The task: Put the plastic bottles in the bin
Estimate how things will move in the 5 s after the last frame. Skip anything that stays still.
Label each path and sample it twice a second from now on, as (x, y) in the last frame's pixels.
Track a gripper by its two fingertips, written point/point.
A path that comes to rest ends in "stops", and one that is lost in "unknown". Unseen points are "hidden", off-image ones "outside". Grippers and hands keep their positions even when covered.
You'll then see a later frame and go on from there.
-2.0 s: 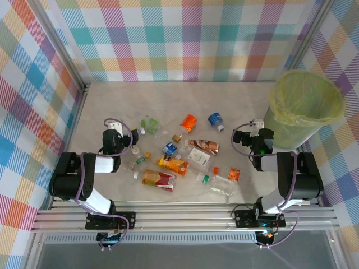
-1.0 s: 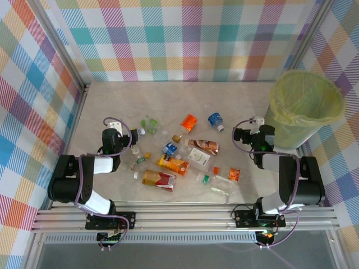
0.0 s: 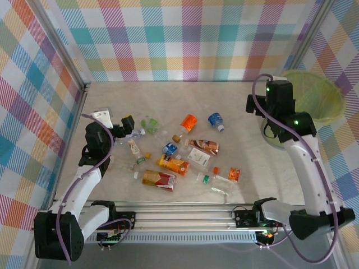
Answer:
bin with yellow liner: (301, 109) (301, 109) (301, 109) (301, 109) (290, 112) (279, 115) (268, 118) (263, 117) (258, 115) stops
blue-label water bottle: (215, 119) (215, 119) (215, 119) (215, 119) (215, 119) (215, 119) (215, 119) (214, 119) (212, 119) (208, 120) (207, 120)
robot's right gripper: (255, 100)/(281, 103) (267, 96)/(294, 93) (271, 103)/(293, 98) (272, 110)/(285, 106) (270, 107)/(273, 107) (257, 108)/(260, 108) (239, 113)/(241, 112) (233, 115)/(235, 114) (226, 113)/(229, 112) (225, 112)/(227, 111) (220, 113)/(231, 109)

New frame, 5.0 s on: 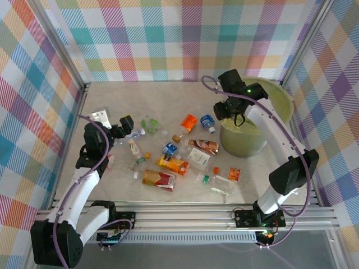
red-label cola bottle: (111, 162) (111, 162) (111, 162) (111, 162) (111, 162) (106, 162) (100, 150) (121, 124) (163, 109) (181, 114) (184, 116)
robot's left gripper: (109, 120)/(128, 116) (102, 121)/(121, 113) (100, 148)/(115, 133) (105, 168)/(116, 151) (108, 172)/(116, 156) (108, 168)/(112, 161) (98, 154)/(102, 148) (119, 120)/(124, 116) (172, 110)/(177, 113) (188, 116)/(191, 121) (191, 119)/(194, 125)
robot's right gripper: (220, 113)/(231, 109) (219, 107)/(242, 100) (225, 113)/(249, 109) (223, 118)/(246, 115) (221, 119)/(244, 116) (218, 119)/(241, 116) (217, 116)/(239, 114) (214, 113)/(234, 111) (199, 106)/(212, 103) (188, 101)/(196, 97) (188, 96)/(191, 95)

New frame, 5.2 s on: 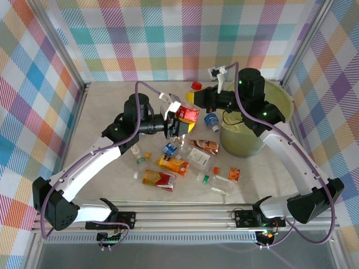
red-label cola bottle: (186, 117) (208, 98) (237, 85) (244, 101) (240, 116) (240, 120) (240, 123) (246, 122) stops
robot's left gripper: (190, 118)/(194, 124) (165, 110)/(180, 125) (140, 109)/(161, 116) (130, 112)/(153, 112) (125, 121)/(148, 117) (123, 121)/(146, 117) (125, 122)/(147, 118) (124, 122)/(147, 118) (122, 125)/(144, 120) (105, 143)/(122, 130) (107, 122)/(127, 121)
robot's right gripper: (190, 95)/(190, 95) (205, 79)/(209, 77) (249, 59)/(256, 58) (241, 90)/(247, 90) (236, 102)/(243, 102) (231, 108)/(239, 108) (228, 108)/(243, 107) (231, 98)/(250, 96) (236, 95)/(260, 95) (235, 106)/(260, 106) (235, 107)/(259, 108)

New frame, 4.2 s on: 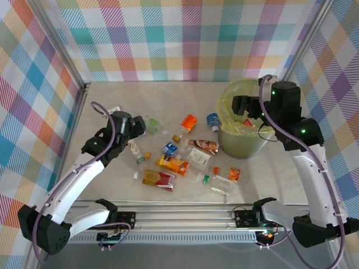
clear bluish bottle with white cap: (126, 138) (126, 138) (126, 138) (126, 138) (123, 136) (120, 135) (118, 134) (116, 123) (122, 102) (145, 105) (168, 109)
robot's left gripper: (116, 129)/(137, 121) (104, 139)/(122, 128) (112, 122)/(130, 124) (117, 131)/(134, 135) (118, 132)/(135, 137) (111, 132)/(128, 134) (113, 133)/(126, 135) (111, 124)/(121, 124) (120, 100)/(130, 100) (152, 102)/(161, 103) (172, 104)/(180, 107)
robot's right gripper: (237, 99)/(261, 100) (235, 107)/(260, 107) (235, 107)/(259, 108) (233, 107)/(257, 108) (233, 109)/(257, 110) (234, 108)/(257, 109) (229, 105)/(252, 107) (223, 104)/(244, 108) (221, 99)/(240, 104) (216, 99)/(234, 103) (205, 102)/(220, 103)

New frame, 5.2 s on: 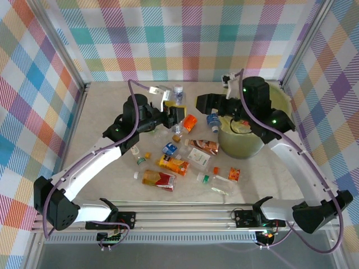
clear bluish bottle with white cap: (177, 110) (183, 113) (188, 117) (192, 113) (209, 95) (235, 86) (246, 95) (247, 108) hidden hidden hidden
robot's left gripper: (178, 104)/(186, 108) (188, 110)/(194, 115) (190, 112)/(196, 118) (185, 109)/(198, 121) (166, 101)/(184, 111) (152, 108)/(172, 114) (148, 108)/(169, 113) (147, 108)/(168, 112) (148, 108)/(169, 112) (147, 109)/(168, 113) (143, 111)/(165, 114)
robot's right gripper: (196, 100)/(211, 100) (182, 99)/(194, 98) (182, 96)/(188, 95) (185, 94)/(190, 93) (207, 72)/(214, 71) (238, 58)/(247, 58) (245, 80)/(252, 80) (246, 90)/(254, 90) (247, 94)/(254, 95) (246, 104)/(254, 105) (242, 104)/(259, 107)

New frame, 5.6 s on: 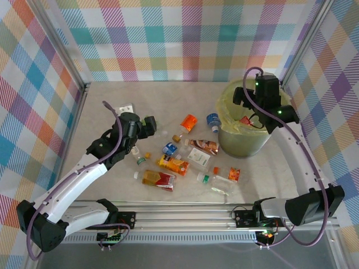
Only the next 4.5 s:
clear bottle with green band: (137, 154) (137, 154) (137, 154) (136, 152) (129, 146) (126, 128) (142, 116) (170, 114) (186, 116) (190, 115)
robot's left gripper: (127, 124)/(149, 119) (118, 145)/(135, 132) (123, 157)/(139, 145) (127, 157)/(140, 148) (122, 146)/(130, 141) (116, 125)/(125, 120) (137, 108)/(146, 106) (169, 103)/(177, 106) (189, 107)/(195, 115) (194, 105)/(200, 114)
robot's right gripper: (240, 93)/(263, 97) (227, 99)/(250, 101) (225, 100)/(248, 103) (225, 100)/(248, 102) (224, 100)/(248, 103) (224, 100)/(247, 103) (220, 100)/(241, 103) (214, 101)/(232, 104) (206, 104)/(220, 104) (202, 107)/(215, 106)

